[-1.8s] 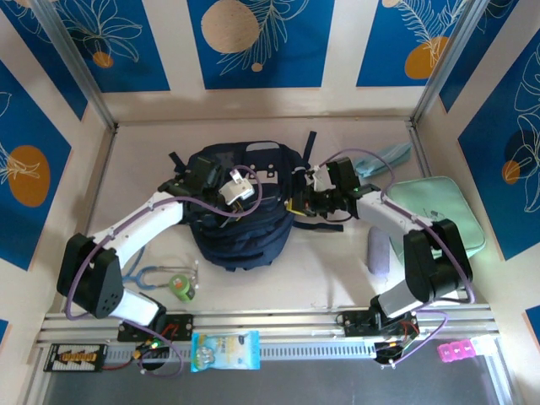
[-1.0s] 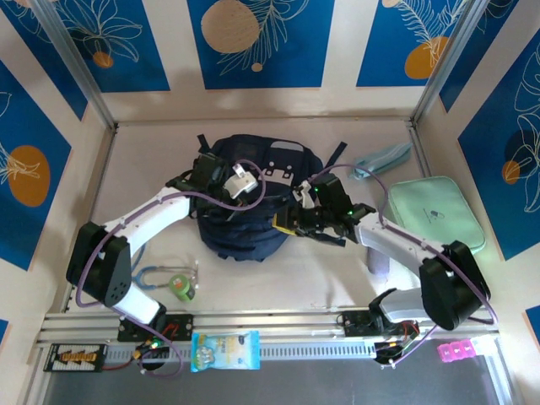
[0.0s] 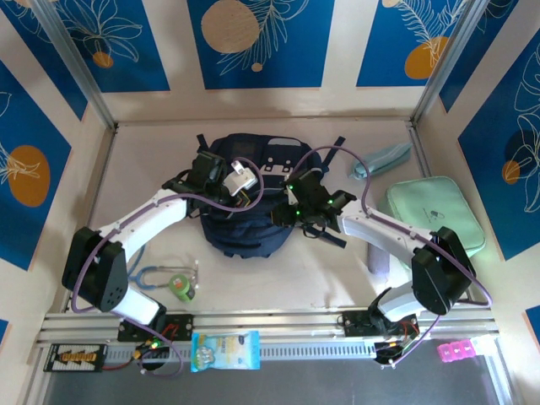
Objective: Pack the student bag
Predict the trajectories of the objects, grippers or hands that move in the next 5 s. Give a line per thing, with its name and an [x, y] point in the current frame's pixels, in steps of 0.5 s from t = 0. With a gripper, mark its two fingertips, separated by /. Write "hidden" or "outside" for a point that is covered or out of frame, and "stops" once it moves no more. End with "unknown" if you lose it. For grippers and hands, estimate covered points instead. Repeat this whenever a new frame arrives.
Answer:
robot's left gripper: [246, 200]/[246, 200] [246, 199]/[246, 199] [246, 198]/[246, 198] [245, 198]/[245, 198] [248, 198]/[248, 198] [247, 194]/[247, 194] [244, 195]/[244, 195] [243, 196]/[243, 196] [242, 195]/[244, 197] [228, 189]/[245, 194] [258, 218]/[268, 218]
robot's right gripper: [277, 217]/[286, 216] [276, 214]/[281, 214] [277, 212]/[284, 212] [281, 212]/[282, 212] [279, 220]/[279, 220] [277, 218]/[284, 218] [297, 190]/[305, 203] [284, 180]/[290, 196] [272, 179]/[278, 194] [269, 185]/[271, 190] [267, 185]/[270, 190]

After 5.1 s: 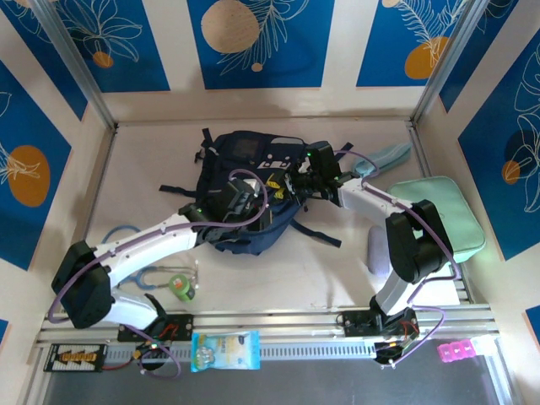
navy blue backpack: [252, 190] [251, 189] [251, 189] [251, 189] [248, 190] [249, 190] [253, 190] [255, 190] [259, 191] [264, 192] [269, 193]
robot's left gripper: [258, 216]/[267, 216] [258, 216]/[264, 216] [258, 214]/[258, 214] [246, 217]/[246, 217] [232, 215]/[232, 215] [257, 218]/[257, 218] [276, 217]/[276, 217] [272, 217]/[272, 217] [257, 218]/[257, 218] [238, 217]/[238, 217] [226, 203]/[226, 203]
robot's right gripper: [267, 185]/[270, 190] [266, 187]/[269, 192] [267, 187]/[270, 192] [269, 186]/[271, 190] [271, 177]/[273, 180] [282, 168]/[289, 177] [283, 185]/[290, 197] [275, 198]/[277, 202] [288, 183]/[289, 186] [292, 177]/[293, 179] [292, 178]/[293, 180]

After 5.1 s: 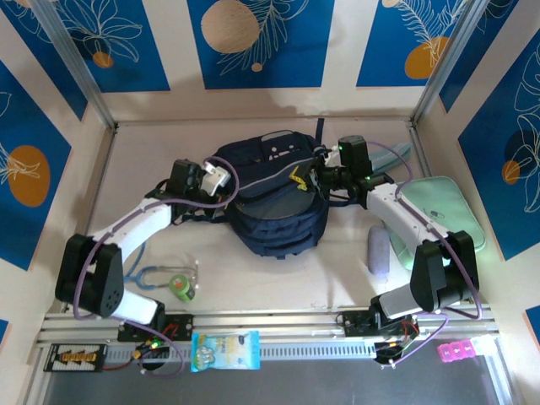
navy blue backpack: [270, 193] [262, 190] [249, 188] [243, 187] stops
light blue pencil case: [381, 160] [381, 160] [381, 160] [381, 160] [381, 160] [380, 160] [372, 161] [359, 162] [358, 173] [357, 183] [358, 191]
robot's left gripper: [226, 200]/[226, 200] [218, 195]/[218, 195] [179, 196]/[200, 200] [168, 184]/[198, 184] [176, 179]/[205, 181] [178, 176]/[207, 180] [196, 171]/[222, 176] [243, 187]/[261, 200] [252, 195]/[264, 208] [252, 201]/[262, 213] [261, 197]/[261, 197]
robot's right gripper: [292, 176]/[293, 178] [288, 176]/[289, 177] [261, 178]/[268, 186] [334, 163]/[348, 178] [379, 149]/[389, 163] [382, 153]/[391, 165] [376, 159]/[376, 159] [366, 158]/[366, 158] [368, 172]/[368, 173] [364, 177]/[365, 178] [366, 186]/[366, 187]

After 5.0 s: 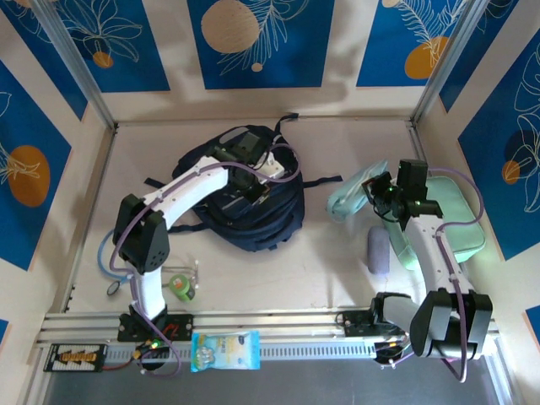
navy blue backpack: [242, 186] [247, 188] [257, 193] [259, 191] [255, 187] [255, 188] [256, 188] [257, 188] [259, 186] [264, 182] [267, 180]
light blue pencil case: [358, 191] [328, 192] [280, 194] hidden hidden hidden hidden hidden hidden hidden hidden
robot's left gripper: [260, 197]/[261, 197] [261, 171]/[261, 171] [269, 159]/[269, 159] [274, 157]/[274, 157] [269, 152]/[269, 152] [274, 160]/[274, 160] [273, 169]/[292, 172] [214, 199]/[231, 190] [225, 207]/[231, 199] [235, 201]/[240, 195] [240, 199]/[249, 193]
robot's right gripper: [366, 186]/[366, 187] [336, 186]/[337, 187] [285, 186]/[285, 186] [261, 174]/[262, 174] [258, 172]/[263, 182] [301, 175]/[310, 189] [325, 190]/[338, 204] [314, 185]/[332, 199] [295, 192]/[314, 203] [278, 195]/[294, 201] [288, 172]/[302, 176]

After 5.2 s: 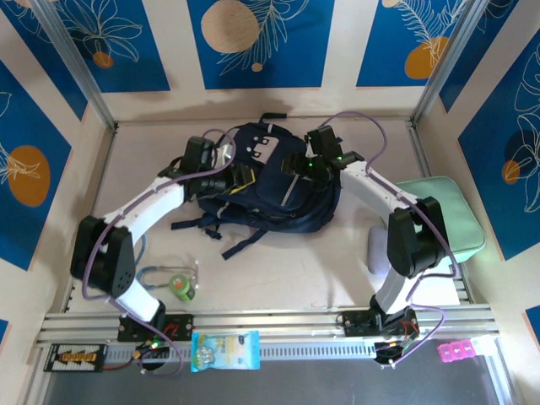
navy blue backpack: [267, 179] [266, 179] [263, 177] [255, 180] [254, 180] [256, 180] [256, 180] [256, 180] [255, 180] [255, 180] [246, 179]
robot's left gripper: [246, 185]/[254, 181] [257, 186]/[264, 184] [265, 187]/[265, 187] [262, 179]/[262, 179] [263, 173]/[263, 173] [263, 173]/[263, 173] [260, 173]/[260, 173] [260, 174]/[260, 174] [259, 174]/[259, 174] [258, 174]/[258, 173] [251, 178]/[255, 175]
robot's right gripper: [288, 167]/[303, 171] [301, 187]/[316, 193] [306, 209]/[318, 216] [307, 183]/[320, 187] [271, 213]/[283, 212] [266, 204]/[273, 203] [273, 201]/[275, 200] [302, 194]/[306, 194] [296, 196]/[303, 195] [302, 193]/[303, 193] [304, 196]/[305, 196]

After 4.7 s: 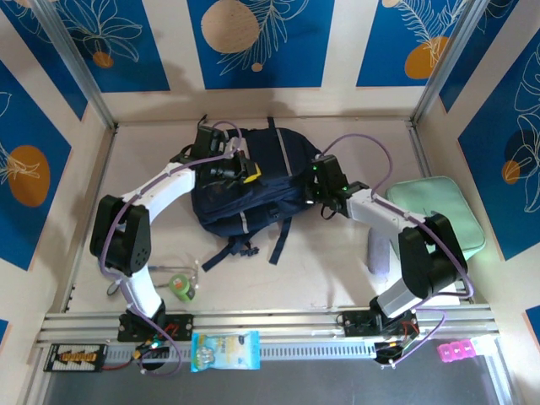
navy blue backpack: [256, 180] [239, 179] [220, 175] [213, 174] [213, 174] [213, 174] [215, 174] [222, 174] [254, 180] [268, 182] [265, 179]
robot's left gripper: [258, 174]/[258, 174] [226, 178]/[237, 171] [205, 203]/[212, 194] [207, 202]/[210, 194] [205, 204]/[208, 197] [200, 207]/[203, 198] [207, 199]/[207, 199] [214, 198]/[214, 198] [235, 194]/[235, 193] [207, 187]/[215, 182] [220, 201]/[227, 192]
robot's right gripper: [313, 189]/[314, 189] [285, 203]/[285, 203] [235, 210]/[236, 210] [233, 212]/[234, 212] [234, 211]/[235, 211] [234, 209]/[234, 209] [240, 210]/[240, 210] [267, 193]/[268, 193] [285, 222]/[285, 222] [264, 218]/[264, 218] [243, 211]/[244, 211]

